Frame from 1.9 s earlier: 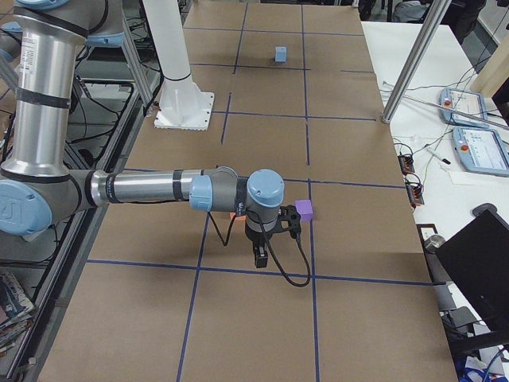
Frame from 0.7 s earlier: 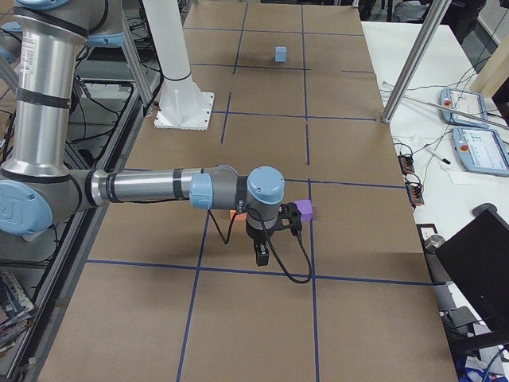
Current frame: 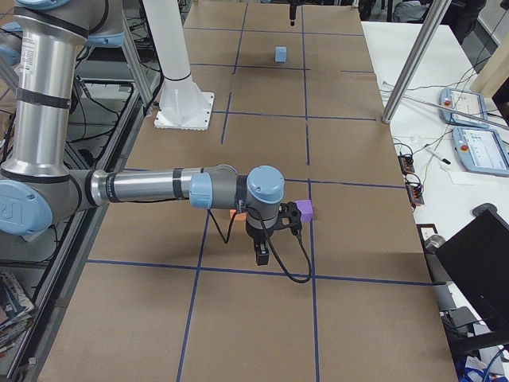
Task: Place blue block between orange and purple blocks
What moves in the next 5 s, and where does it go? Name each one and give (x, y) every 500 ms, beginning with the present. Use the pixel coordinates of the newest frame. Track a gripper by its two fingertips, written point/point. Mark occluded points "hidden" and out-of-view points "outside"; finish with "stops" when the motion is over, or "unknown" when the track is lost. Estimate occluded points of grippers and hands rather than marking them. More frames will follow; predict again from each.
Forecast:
light blue block: (281, 54) (281, 54) (281, 54) (281, 54) (283, 56) (283, 68) (278, 94) (275, 105) (274, 107) stops
robot's left gripper: (295, 20)/(294, 26) (288, 41)/(289, 47) (285, 48)/(285, 55) (281, 54)/(281, 60) (282, 54)/(281, 59) (285, 65)/(284, 71) (280, 95)/(280, 101) (276, 106)/(275, 114) (275, 103)/(276, 114) (283, 78)/(283, 89) (297, 40)/(294, 49)
robot's right gripper: (255, 234)/(260, 261) (255, 234)/(260, 260) (255, 234)/(259, 261) (255, 234)/(259, 261) (255, 234)/(259, 261) (255, 234)/(259, 261) (255, 235)/(259, 262) (255, 235)/(259, 262) (255, 233)/(259, 260) (256, 230)/(261, 257) (268, 217)/(274, 243)

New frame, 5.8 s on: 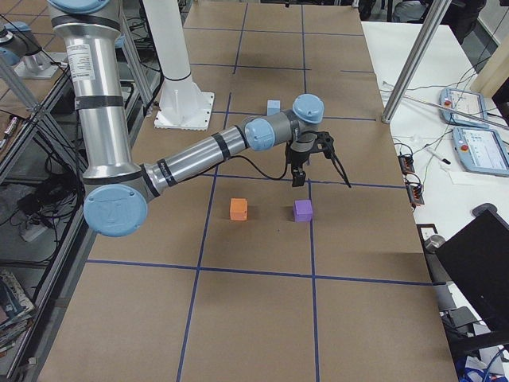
light blue block: (274, 109) (274, 109) (274, 109) (274, 109) (274, 109) (274, 109) (274, 109) (274, 110) (279, 118) (285, 129) (287, 147)
robot's left gripper: outside/(288, 8) outside stops
robot's right gripper: (289, 164)/(295, 185) (285, 122)/(287, 138) (278, 98)/(277, 112) (281, 92)/(279, 104) (280, 95)/(278, 106) (275, 103)/(274, 113) (272, 108)/(272, 117) (274, 109)/(274, 118) (277, 107)/(277, 114) (285, 116)/(285, 124) (288, 153)/(289, 162)

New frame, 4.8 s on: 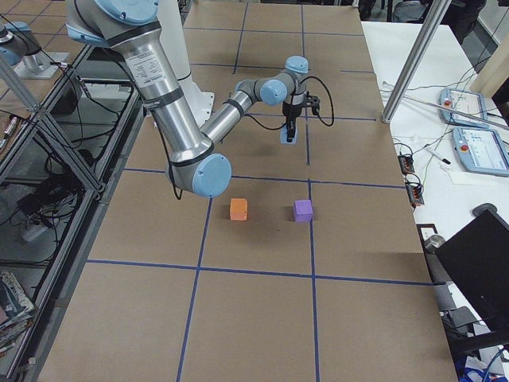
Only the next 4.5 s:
light blue block: (289, 135) (285, 161) (280, 187) (276, 210) (273, 211) stops
robot's right gripper: (288, 133)/(289, 142) (284, 172)/(285, 183) (275, 196)/(275, 208) (279, 206)/(278, 219) (275, 208)/(274, 220) (272, 207)/(272, 220) (272, 195)/(272, 215) (274, 211)/(278, 234) (250, 232)/(254, 259) (246, 233)/(249, 260)

